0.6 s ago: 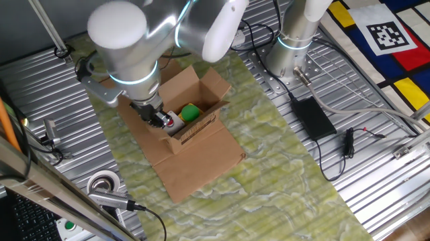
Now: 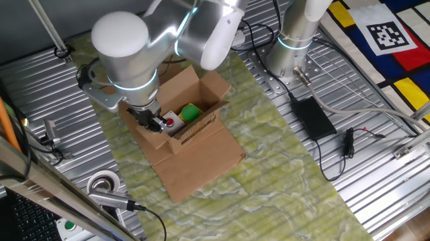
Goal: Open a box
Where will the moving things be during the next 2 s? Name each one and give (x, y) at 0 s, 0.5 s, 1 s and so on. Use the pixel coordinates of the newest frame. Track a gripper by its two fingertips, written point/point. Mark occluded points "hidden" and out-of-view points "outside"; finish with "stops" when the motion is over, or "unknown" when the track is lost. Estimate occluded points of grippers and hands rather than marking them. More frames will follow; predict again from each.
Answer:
gripper: (152, 130)/(152, 130) (152, 131)/(152, 131) (152, 134)/(152, 134) (151, 120)/(151, 120) (172, 95)/(172, 95)

